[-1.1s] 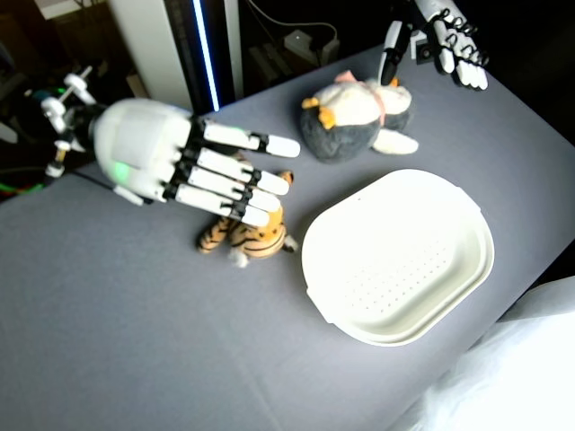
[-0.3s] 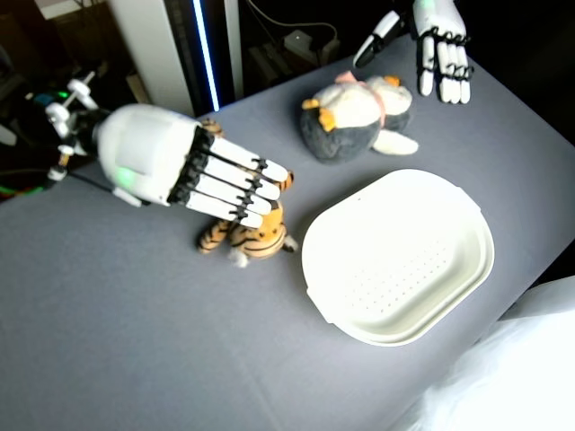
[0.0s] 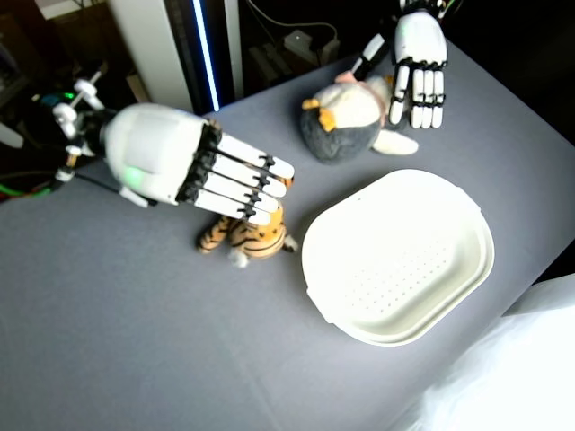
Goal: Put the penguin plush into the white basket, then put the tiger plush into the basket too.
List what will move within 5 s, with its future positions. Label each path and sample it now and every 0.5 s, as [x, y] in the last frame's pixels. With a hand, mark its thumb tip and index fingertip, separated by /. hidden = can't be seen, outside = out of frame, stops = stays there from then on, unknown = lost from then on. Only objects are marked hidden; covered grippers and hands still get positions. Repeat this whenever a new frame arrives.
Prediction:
grey and white penguin plush: [356, 119] [357, 120] [422, 81] [433, 136] [444, 190] [448, 202] stops
orange striped tiger plush: [241, 206] [241, 206] [241, 206] [241, 206] [241, 206] [241, 206] [241, 206] [238, 211] [233, 218] [226, 224] [257, 238]
left robot hand: [235, 160]/[293, 173] [230, 163]/[286, 178] [231, 163]/[287, 178] [231, 163]/[288, 178] [231, 163]/[288, 178] [227, 157]/[287, 155] [221, 150]/[286, 126] [219, 162]/[275, 143] [218, 179]/[262, 172] [219, 189]/[257, 189] [259, 190]/[305, 187]
right robot hand: [353, 79]/[394, 123] [363, 86]/[386, 127] [415, 40]/[464, 63] [423, 94]/[479, 124] [431, 149]/[494, 186] [421, 143]/[496, 166] [406, 123]/[496, 125] [402, 116]/[499, 111] [402, 112]/[502, 105] [402, 103]/[505, 92] [404, 94]/[511, 74]

